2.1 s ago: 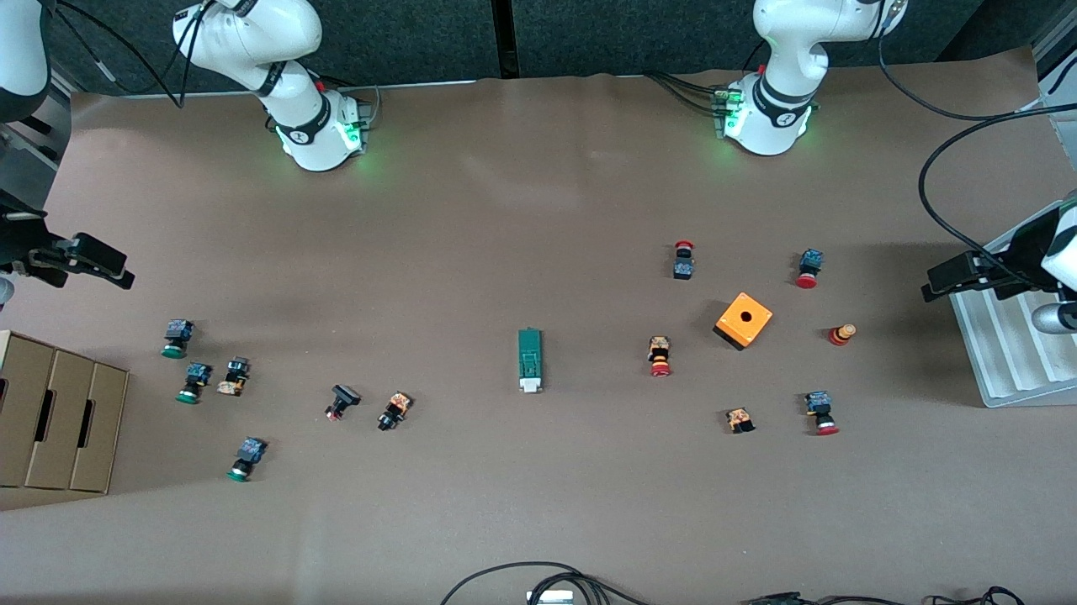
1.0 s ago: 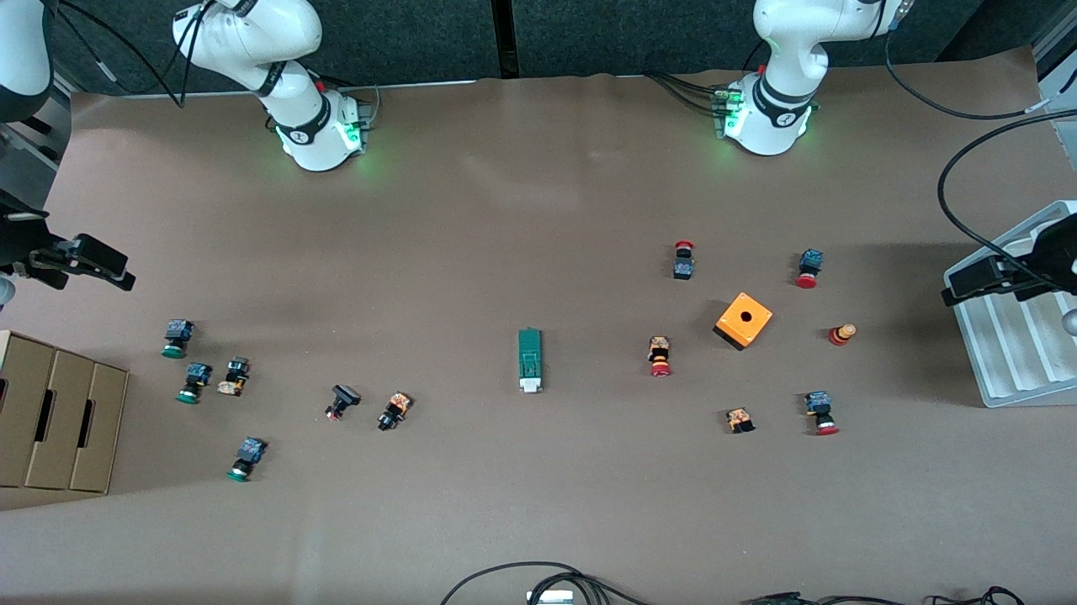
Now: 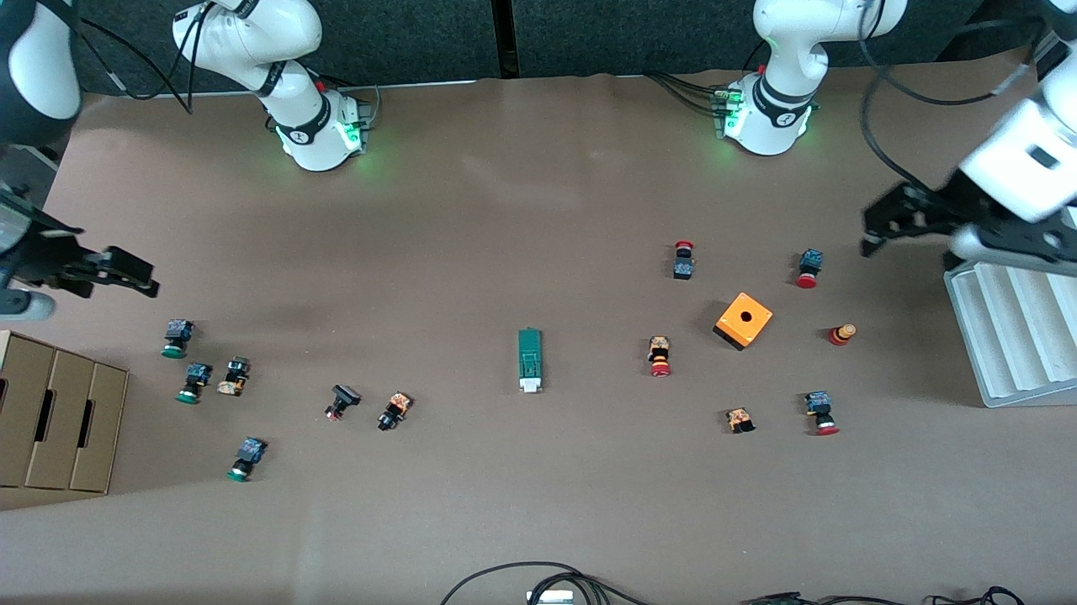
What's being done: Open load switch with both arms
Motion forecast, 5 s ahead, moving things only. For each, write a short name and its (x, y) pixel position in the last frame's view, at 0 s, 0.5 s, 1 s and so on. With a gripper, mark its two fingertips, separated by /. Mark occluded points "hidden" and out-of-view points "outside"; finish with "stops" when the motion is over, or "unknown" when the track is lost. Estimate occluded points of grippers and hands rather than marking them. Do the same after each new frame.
robot's left gripper: (867, 252)/(943, 264) (808, 246)/(887, 265) (688, 256)/(764, 264) (580, 263)/(648, 261) (515, 265)/(577, 261) (493, 296)/(546, 290) (489, 317)/(537, 315) (496, 330)/(542, 328) (499, 336)/(543, 337) (514, 352)/(557, 352) (511, 348)/(555, 347)
robot's right gripper: (93, 293)/(154, 293) (185, 330)/(233, 343) (292, 352)/(332, 383) (308, 365)/(344, 401) (290, 371)/(325, 406) (282, 372)/(318, 407) (284, 371)/(321, 405) (289, 365)/(326, 398) (341, 363)/(374, 402) (416, 365)/(441, 408) (479, 364)/(492, 409)

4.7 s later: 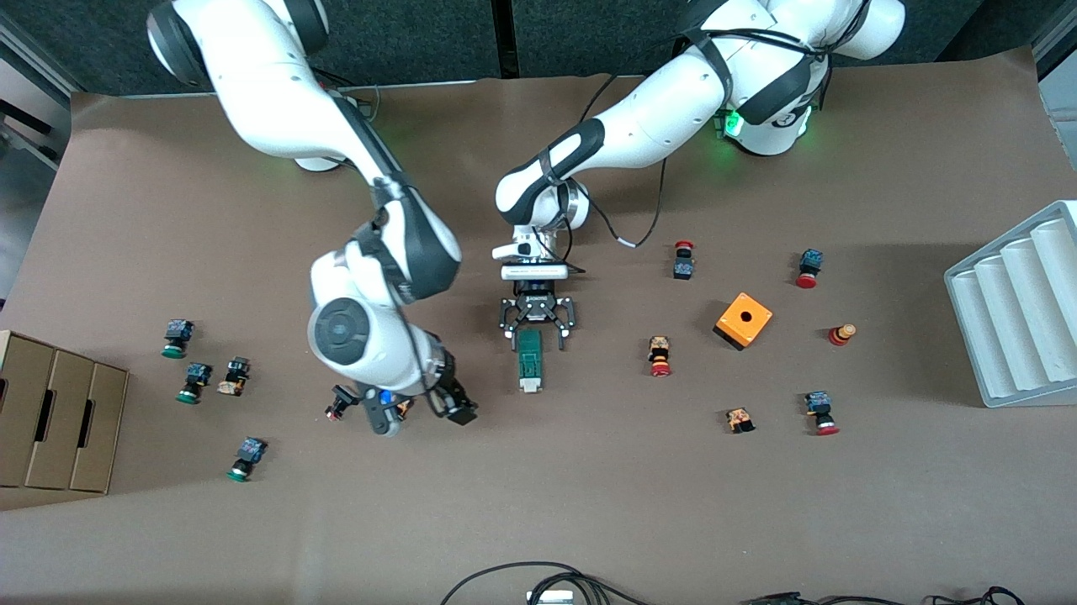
robot's right gripper: (448, 364)/(469, 407) (493, 367)/(501, 413) (524, 364)/(527, 408) (527, 366)/(530, 403) (530, 371)/(531, 394) stops

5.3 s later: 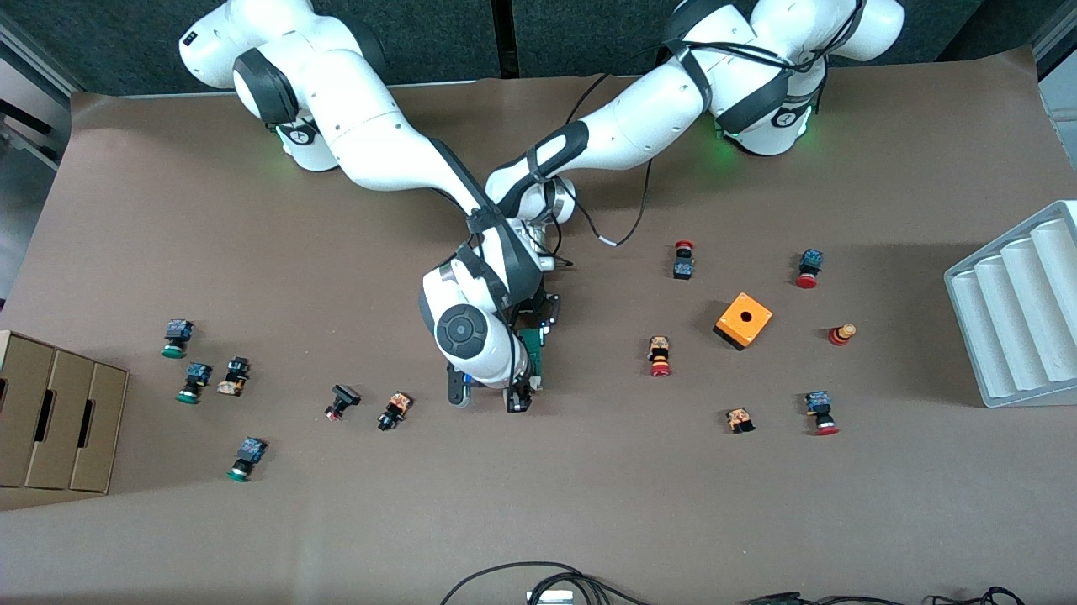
robot's right gripper: (529, 377)/(529, 391) (529, 376)/(529, 391) (530, 374)/(530, 388) (537, 360)/(537, 373) (536, 359)/(536, 371) (533, 354)/(534, 366) (529, 351)/(530, 362) (529, 344)/(530, 354) stops

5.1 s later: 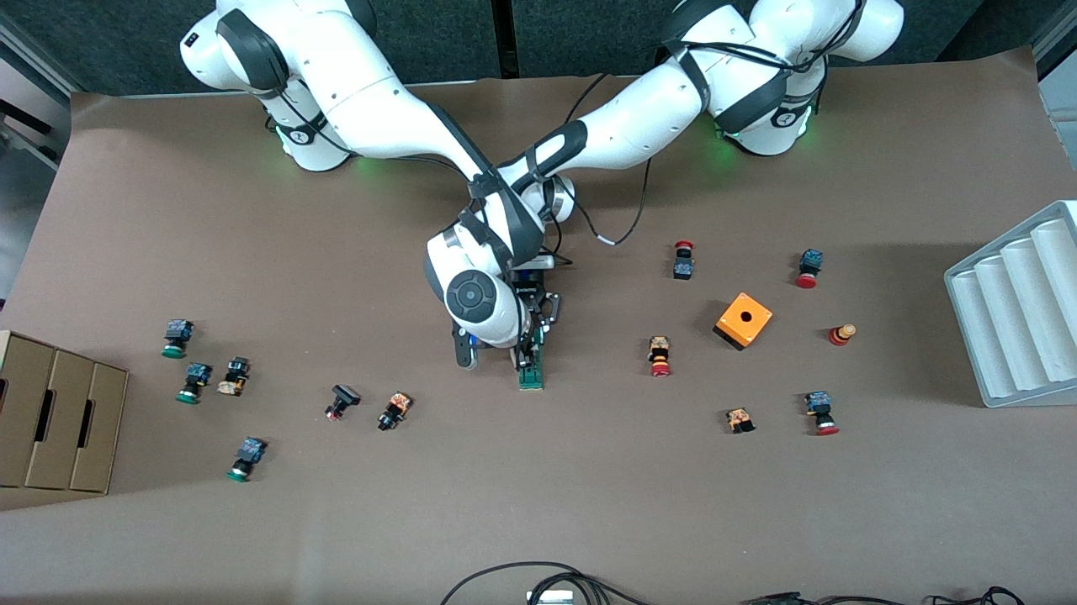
robot's left gripper: (514, 348)/(541, 347) (514, 348)/(541, 347) (507, 345)/(546, 344) (504, 341)/(547, 337) (492, 324)/(537, 317) (487, 302)/(535, 293) (497, 273)/(551, 263) (538, 247)/(601, 239) (625, 257)/(697, 251) (760, 278)/(833, 272) (842, 301)/(910, 291)
robot's right gripper: (528, 336)/(530, 346) (526, 338)/(528, 352) (430, 330)/(448, 375) (245, 315)/(282, 347) (97, 282)/(150, 290) (87, 283)/(143, 289) stops

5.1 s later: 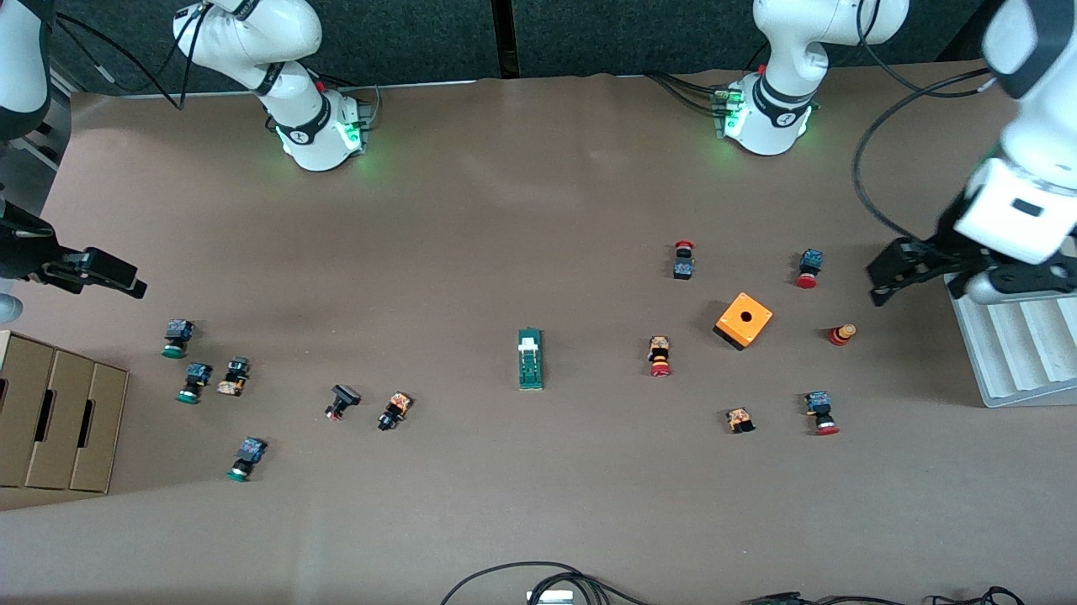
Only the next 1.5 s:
robot's left gripper: (874, 301)/(944, 294) (953, 274)/(1020, 269) (955, 266)/(1021, 260) (936, 265)/(1003, 261)

